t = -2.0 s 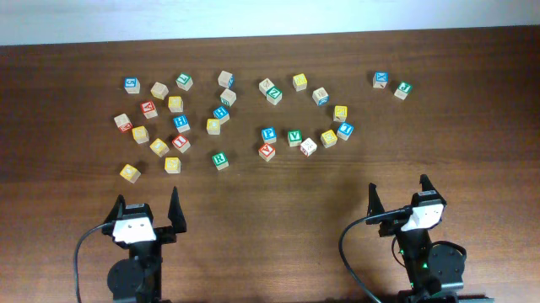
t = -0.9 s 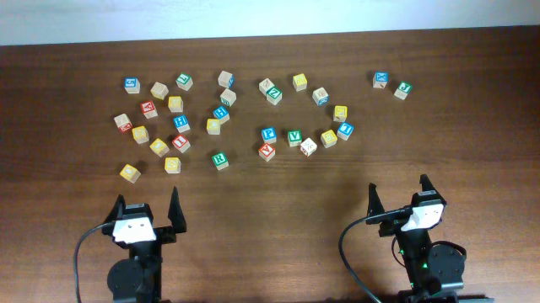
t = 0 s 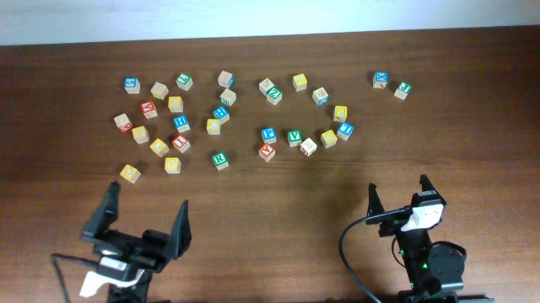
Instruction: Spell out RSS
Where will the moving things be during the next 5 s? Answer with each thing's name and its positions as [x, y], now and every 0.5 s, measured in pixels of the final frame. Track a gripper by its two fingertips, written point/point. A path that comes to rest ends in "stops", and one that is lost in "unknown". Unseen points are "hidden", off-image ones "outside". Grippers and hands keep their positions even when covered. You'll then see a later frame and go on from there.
green R letter block: [220, 161] [220, 161] [220, 161] [220, 161] [220, 161] [220, 161] hidden [221, 162] [226, 168] [238, 193] [256, 210]
left gripper: [116, 182]/[186, 200] [171, 98]/[219, 120] [251, 109]/[251, 138] [245, 120]/[253, 134] [238, 130]/[254, 130] [211, 146]/[240, 133] [207, 174]/[246, 157] [210, 168]/[233, 159] [215, 173]/[237, 165] [227, 194]/[248, 190] [246, 209]/[261, 204]

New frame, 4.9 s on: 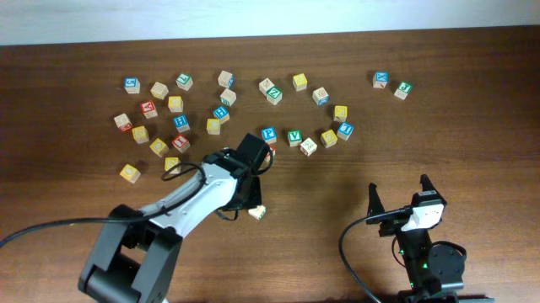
green R letter block: [256, 210] hidden hidden hidden [226, 243] [223, 265] [223, 276] [223, 276] [223, 276] [224, 276] [228, 260]
left gripper: [245, 207]/[259, 203] [251, 216]/[267, 209] [258, 225]/[275, 215] [235, 224]/[254, 218] [216, 240]/[236, 237] [213, 262]/[233, 260] [207, 224]/[243, 222] [232, 236]/[246, 219] [197, 292]/[240, 276] [207, 285]/[237, 275] [219, 263]/[237, 261]

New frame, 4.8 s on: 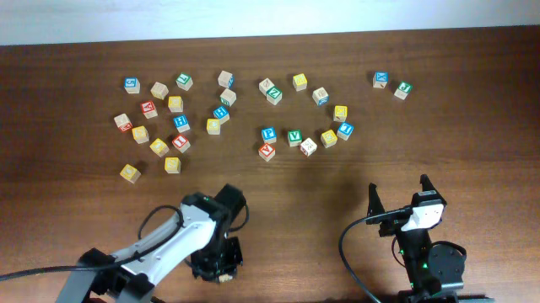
green R letter block: [225, 274] [234, 233] [242, 192] hidden hidden hidden hidden hidden hidden [228, 227] [231, 218]
left gripper: [214, 279]/[236, 272] [229, 230]/[238, 241] [244, 182]/[239, 210] [254, 208]/[261, 216] [259, 233]/[278, 223] [254, 225]/[273, 215] [249, 218]/[268, 208] [240, 215]/[261, 206] [225, 227]/[244, 218] [217, 229]/[237, 221] [220, 220]/[241, 214]

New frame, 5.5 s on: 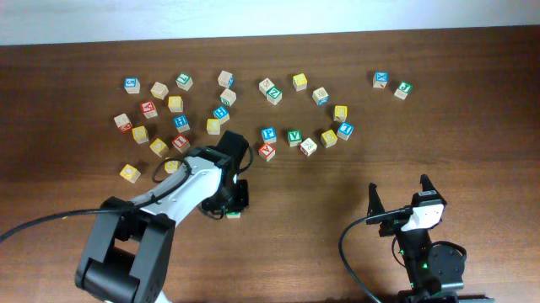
yellow S letter block: [172, 165] hidden [172, 165] [172, 165] [172, 165] [173, 165] [174, 165] [176, 168] [228, 152] hidden hidden
left gripper: [222, 211]/[244, 208] [249, 141]/[254, 163] [173, 104]/[185, 130] [152, 119]/[174, 132] [152, 145]/[184, 142] [155, 161]/[188, 152] [164, 165]/[185, 160] [166, 168]/[187, 162] [218, 155]/[237, 149] [262, 198]/[283, 193] [259, 201]/[280, 197]

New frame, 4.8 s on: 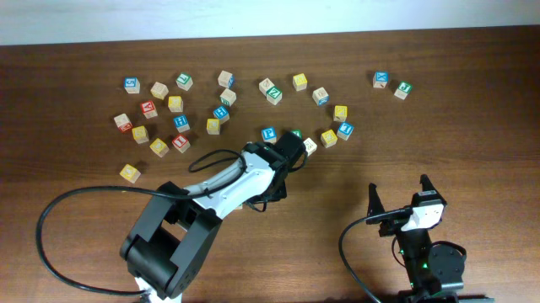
yellow S letter block: [140, 135] [140, 135] [140, 135] [140, 135] [140, 135] [138, 137] [136, 139] [136, 140] [161, 147] [277, 179] hidden
left gripper: [260, 201]/[280, 197] [257, 200]/[281, 198] [153, 138]/[171, 152] [116, 125]/[135, 128] [124, 141]/[146, 123] [125, 143]/[144, 128] [126, 145]/[143, 132] [126, 146]/[143, 133] [151, 150]/[167, 139] [267, 177]/[286, 176] [278, 186]/[299, 183]

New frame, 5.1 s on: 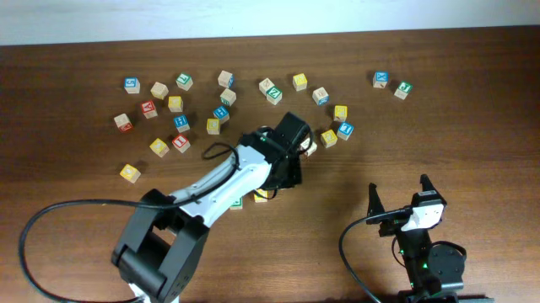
left gripper: [275, 187]/[296, 183] [267, 196]/[289, 193] [268, 193]/[290, 190] [259, 179]/[284, 175] [228, 165]/[254, 157] [138, 166]/[162, 147] [149, 175]/[174, 156] [194, 202]/[206, 194] [212, 203]/[220, 195] [222, 204]/[227, 196] [208, 204]/[213, 196]
right gripper: [372, 183]/[424, 175] [372, 183]/[424, 175] [372, 183]/[424, 175] [372, 183]/[424, 175] [372, 183]/[424, 175] [369, 191]/[418, 174] [349, 214]/[382, 171] [305, 174]/[305, 170] [293, 182]/[293, 176] [283, 187]/[283, 180] [283, 186]/[283, 178]

